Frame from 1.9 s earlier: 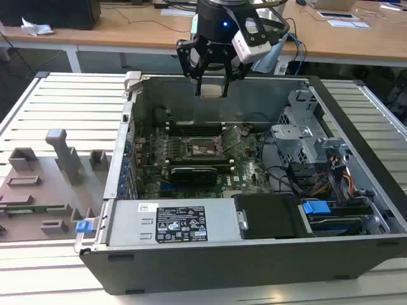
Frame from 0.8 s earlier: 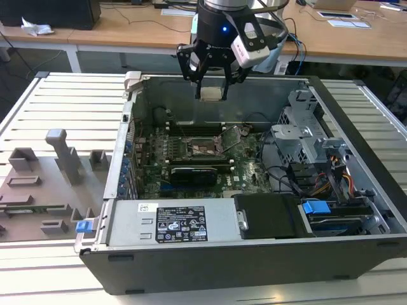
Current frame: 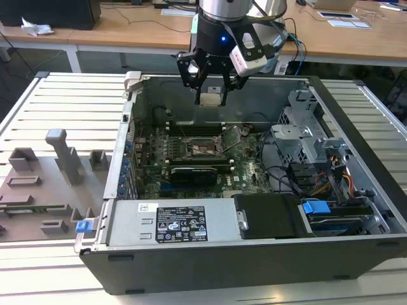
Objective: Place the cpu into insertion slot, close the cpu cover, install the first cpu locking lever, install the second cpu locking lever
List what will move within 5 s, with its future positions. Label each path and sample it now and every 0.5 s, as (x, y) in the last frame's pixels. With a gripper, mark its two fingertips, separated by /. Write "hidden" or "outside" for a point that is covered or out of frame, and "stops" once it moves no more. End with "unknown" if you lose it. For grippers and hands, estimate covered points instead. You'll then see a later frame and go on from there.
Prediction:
silver CPU chip: (211, 100) (210, 102) (210, 104) (210, 106) (210, 108) (210, 110) (209, 112) (209, 116) (208, 120) stops
gripper: (221, 104)/(199, 103) (220, 106)/(199, 105) (220, 108)/(199, 107) (220, 110)/(199, 109) (219, 112)/(199, 112) (219, 114)/(199, 113) (219, 115)/(198, 115) (218, 121)/(198, 120) (218, 124)/(198, 123) stops

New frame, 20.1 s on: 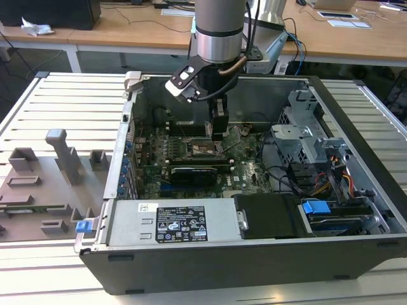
silver CPU chip: (214, 130) (213, 130) (210, 131) (207, 131) (206, 130) (205, 130) (205, 131) (205, 133) (205, 135) (205, 137) (205, 138)
gripper: (217, 140)/(215, 126) (215, 140)/(213, 127) (212, 141)/(210, 127) (209, 141)/(207, 128) (208, 139)/(206, 126) (207, 140)/(206, 127) (207, 141)/(206, 128) (207, 143)/(205, 130) (207, 144)/(205, 131) (207, 146)/(205, 133) (206, 148)/(205, 135)

